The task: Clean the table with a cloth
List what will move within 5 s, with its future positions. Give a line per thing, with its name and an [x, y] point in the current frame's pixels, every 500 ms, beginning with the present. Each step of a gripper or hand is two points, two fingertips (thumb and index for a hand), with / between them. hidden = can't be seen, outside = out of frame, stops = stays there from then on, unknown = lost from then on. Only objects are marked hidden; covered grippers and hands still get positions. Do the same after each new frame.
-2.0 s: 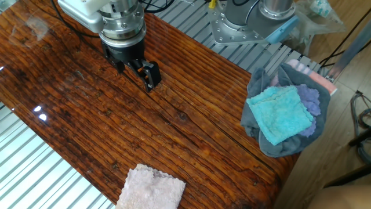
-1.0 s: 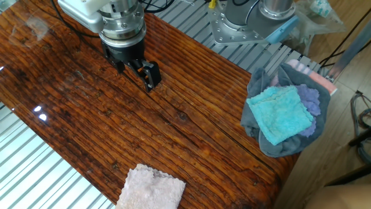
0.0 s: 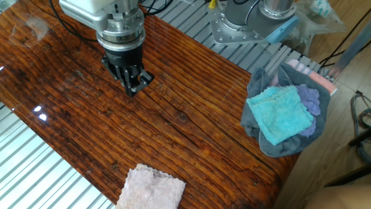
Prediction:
pale pink cloth: [150, 193] [150, 193] [150, 193] [150, 193] [150, 193] [188, 202] [191, 100] hidden hidden hidden hidden
human hand: outside outside outside outside outside [197, 189]/[183, 179] [210, 93]/[195, 70] [218, 147]/[206, 141] outside outside outside
gripper: [132, 91]/[131, 91] [131, 93]/[130, 93] [140, 109]/[129, 104] [145, 121]/[135, 116] [147, 123]/[138, 118] [148, 125]/[135, 118] [153, 127]/[134, 118] [153, 147]/[134, 138] [149, 149]/[130, 142] [152, 146]/[130, 140] [151, 143]/[136, 139]

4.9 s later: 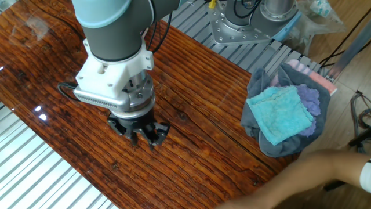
human hand: outside [196, 208]/[176, 208] outside outside outside outside [220, 207]/[203, 197] [230, 194]/[228, 188] [231, 192]/[233, 187] stops
gripper: [152, 144]/[136, 140] [141, 116]/[124, 113] [130, 75]/[110, 73] [125, 66]/[109, 64] [118, 49]/[101, 47] [116, 26]/[100, 26] [116, 19]/[102, 18] [116, 13]/[98, 12] [117, 17]/[102, 15] [121, 14]/[106, 11] [128, 22]/[111, 20]

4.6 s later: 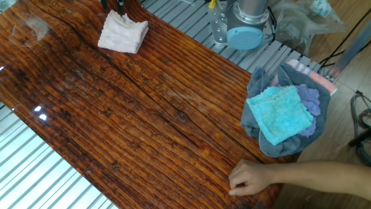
pale pink cloth: [122, 34] [122, 34] [122, 34] [122, 35] [123, 36] [123, 39] [122, 46] [122, 52] [123, 62] stops
gripper: [121, 13]/[107, 11] [128, 24]/[112, 21] [134, 30]/[111, 28] [134, 35]/[111, 34] [135, 42]/[113, 42] [129, 48]/[118, 48] [120, 50]/[120, 50] [122, 63]/[122, 63] [123, 71]/[123, 71] [124, 70]/[124, 70] [126, 69]/[125, 69]

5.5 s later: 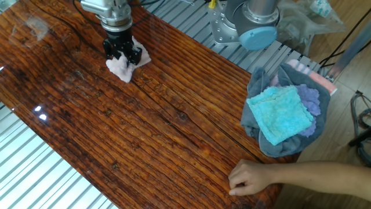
pale pink cloth: [127, 60] [134, 64] [134, 69] [140, 71] [147, 79] [156, 91] [168, 106] [163, 108] [160, 105] [154, 100] [147, 91]
gripper: [126, 69]/[126, 69] [132, 73]/[132, 73] [132, 75]/[132, 75] [139, 77]/[139, 77] [147, 88]/[147, 88] [159, 101]/[159, 101] [168, 113]/[167, 113] [163, 115]/[163, 115] [160, 111]/[160, 111] [155, 107]/[154, 107] [148, 98]/[148, 98]

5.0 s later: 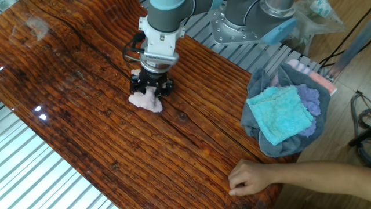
pale pink cloth: [147, 91] [154, 93] [165, 93] [168, 92] [152, 95] [139, 102] [141, 107] [136, 110] [132, 115] [130, 119] [121, 119]
gripper: [148, 98]/[148, 98] [155, 101]/[155, 101] [166, 102]/[166, 102] [168, 99]/[168, 99] [156, 101]/[156, 101] [139, 112]/[139, 112] [145, 119]/[145, 119] [136, 118]/[135, 118] [133, 132]/[133, 132] [134, 134]/[134, 134] [125, 128]/[125, 128]

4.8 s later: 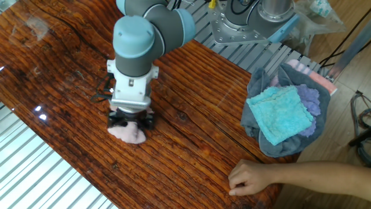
pale pink cloth: [129, 121] [108, 115] [99, 113] [115, 117] [140, 120] [151, 121] [146, 118] [129, 116] [106, 112] [91, 108] [96, 109]
gripper: [131, 131]/[130, 131] [110, 124]/[110, 124] [97, 122]/[96, 122] [122, 131]/[122, 130] [151, 128]/[151, 128] [159, 129]/[159, 129] [155, 128]/[155, 128] [138, 125]/[138, 125] [114, 124]/[114, 124] [91, 116]/[90, 116] [103, 121]/[103, 121]

